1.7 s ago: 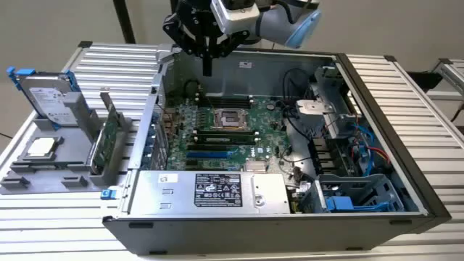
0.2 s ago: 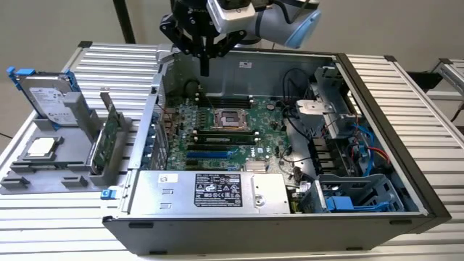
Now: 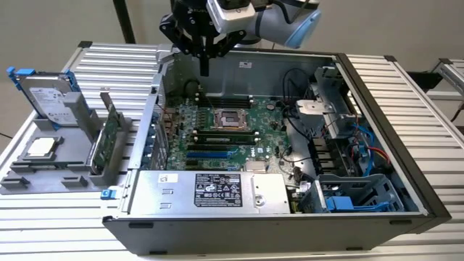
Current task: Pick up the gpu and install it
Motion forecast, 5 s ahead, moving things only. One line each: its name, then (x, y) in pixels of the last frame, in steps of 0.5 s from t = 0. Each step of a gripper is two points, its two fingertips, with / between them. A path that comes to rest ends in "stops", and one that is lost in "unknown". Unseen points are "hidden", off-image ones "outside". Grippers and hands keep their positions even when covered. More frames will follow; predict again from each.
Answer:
gripper: (208, 74)/(208, 74) (207, 74)/(207, 74) (207, 74)/(207, 74) (204, 74)/(204, 74) (202, 74)/(202, 74) (200, 74)/(200, 74) (198, 74)/(198, 74) (196, 74)/(196, 74) (193, 74)/(193, 74) (191, 74)/(191, 74) (189, 73)/(189, 73)

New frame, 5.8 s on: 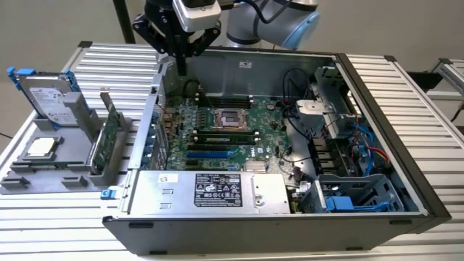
gripper: (186, 73)/(186, 73) (185, 73)/(185, 73) (183, 73)/(183, 73) (181, 73)/(181, 73) (179, 73)/(179, 73) (176, 73)/(176, 73) (174, 73)/(174, 73) (171, 73)/(171, 73) (169, 73)/(169, 73) (167, 73)/(167, 73) (164, 73)/(164, 73)

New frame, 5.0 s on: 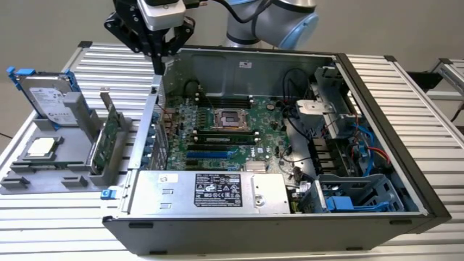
gripper: (164, 73)/(164, 73) (160, 73)/(160, 73) (158, 73)/(158, 73) (155, 73)/(155, 73) (153, 73)/(153, 73) (151, 73)/(151, 73) (149, 74)/(149, 74) (147, 74)/(147, 74) (145, 75)/(145, 75) (143, 75)/(143, 75) (141, 76)/(141, 76)

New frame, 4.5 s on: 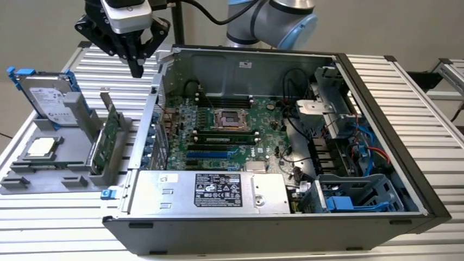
gripper: (143, 75)/(143, 75) (141, 76)/(141, 76) (138, 76)/(138, 76) (136, 77)/(136, 77) (134, 77)/(134, 77) (131, 78)/(131, 78) (129, 78)/(129, 78) (126, 78)/(126, 78) (124, 79)/(124, 79) (122, 79)/(122, 79) (119, 79)/(119, 79)

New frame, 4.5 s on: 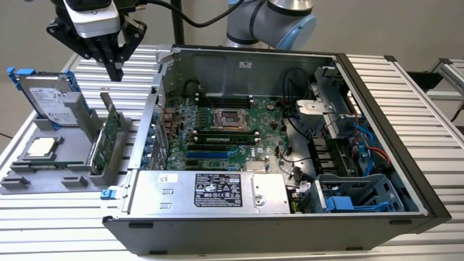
gripper: (122, 79)/(122, 79) (119, 79)/(119, 79) (117, 79)/(117, 79) (115, 79)/(115, 79) (112, 80)/(112, 80) (110, 80)/(110, 80) (108, 80)/(108, 80) (106, 80)/(106, 80) (104, 81)/(104, 81) (102, 81)/(102, 81) (100, 81)/(100, 81)

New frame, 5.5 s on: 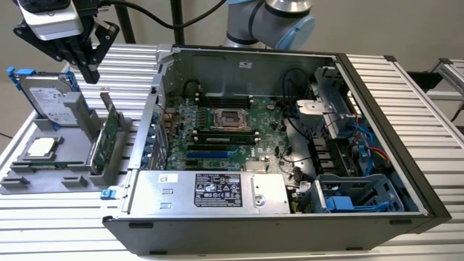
gripper: (98, 81)/(98, 81) (95, 81)/(95, 81) (93, 81)/(93, 81) (90, 82)/(90, 82) (88, 82)/(88, 82) (86, 82)/(86, 82) (83, 82)/(83, 82) (80, 81)/(80, 81) (77, 81)/(77, 81) (75, 81)/(75, 81) (72, 81)/(72, 81)

